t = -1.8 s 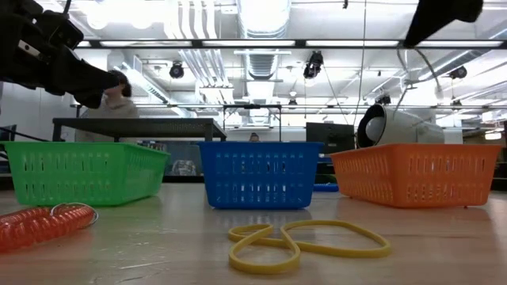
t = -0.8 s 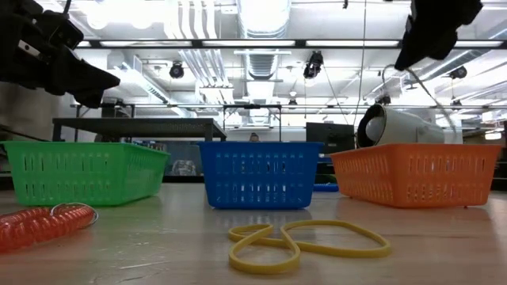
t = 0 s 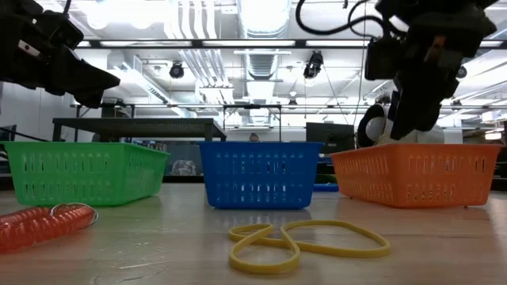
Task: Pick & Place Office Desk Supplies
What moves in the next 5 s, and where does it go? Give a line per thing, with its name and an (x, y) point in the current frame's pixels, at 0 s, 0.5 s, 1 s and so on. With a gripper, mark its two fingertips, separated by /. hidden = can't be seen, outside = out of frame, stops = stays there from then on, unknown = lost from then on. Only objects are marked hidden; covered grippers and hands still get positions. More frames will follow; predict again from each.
robot's right gripper: (396, 138)/(396, 138) (391, 134)/(390, 139) (381, 116)/(381, 124) (408, 106)/(414, 110) (417, 123)/(428, 126) (416, 150)/(428, 152) (414, 174)/(426, 175) (414, 187)/(425, 187) (416, 196)/(426, 196) (419, 196)/(421, 196) (417, 195)/(417, 195)

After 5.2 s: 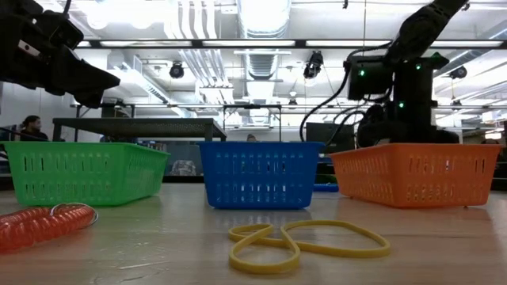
yellow rubber band: hidden hidden hidden (380, 129) (381, 108) (382, 87) hidden hidden hidden hidden hidden
orange plastic basket: (417, 175) (417, 175) (417, 175) (417, 175) (417, 175) (417, 175) (420, 175) (426, 175) (432, 175) stops
robot's right gripper: (409, 188)/(409, 188) (403, 165)/(403, 165) (395, 143)/(395, 143) (381, 110)/(381, 110) (369, 64)/(369, 64) (377, 55)/(377, 55) (387, 81)/(387, 81) (400, 135)/(400, 135) (418, 194)/(418, 194) (412, 190)/(412, 190) (411, 189)/(409, 190)

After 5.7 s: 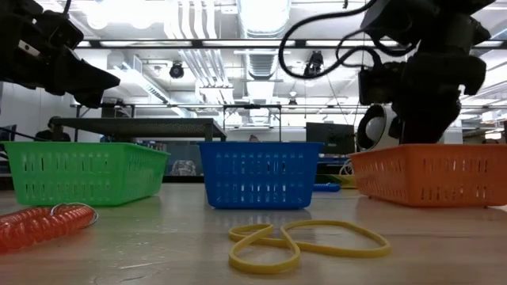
robot's right gripper: (403, 173)/(400, 177) (378, 139)/(377, 145) (367, 78)/(365, 86) (370, 46)/(367, 56) (426, 47)/(420, 59) (492, 51)/(477, 64) outside outside outside outside outside

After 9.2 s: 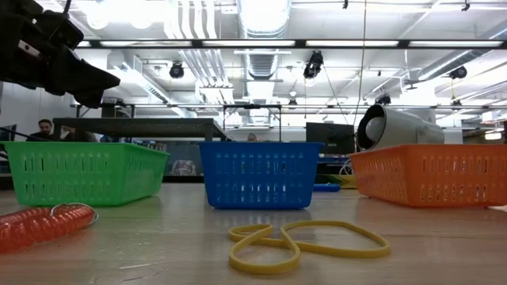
yellow rubber band: hidden hidden hidden hidden hidden hidden hidden hidden (492, 61) (473, 55) (458, 72)
robot's right gripper: outside outside outside outside outside outside outside outside outside outside (447, 22)/(447, 22)

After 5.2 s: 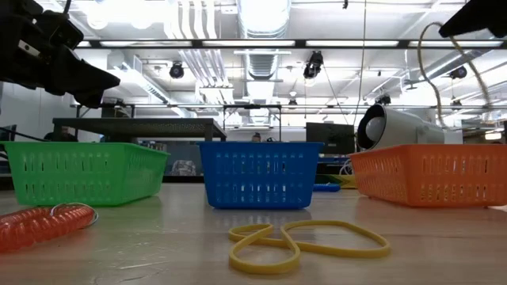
yellow rubber band: (453, 78) (441, 108) (440, 135) (440, 149) hidden hidden hidden hidden hidden hidden hidden
robot's right gripper: (440, 33)/(440, 33) (434, 72)/(434, 72) (448, 115)/(448, 115) (448, 153)/(448, 153) (441, 172)/(441, 172) (439, 183)/(439, 183) (439, 174)/(431, 175) (407, 111)/(402, 113) (381, 20)/(375, 28) (409, 16)/(387, 21) (372, 41)/(344, 40)

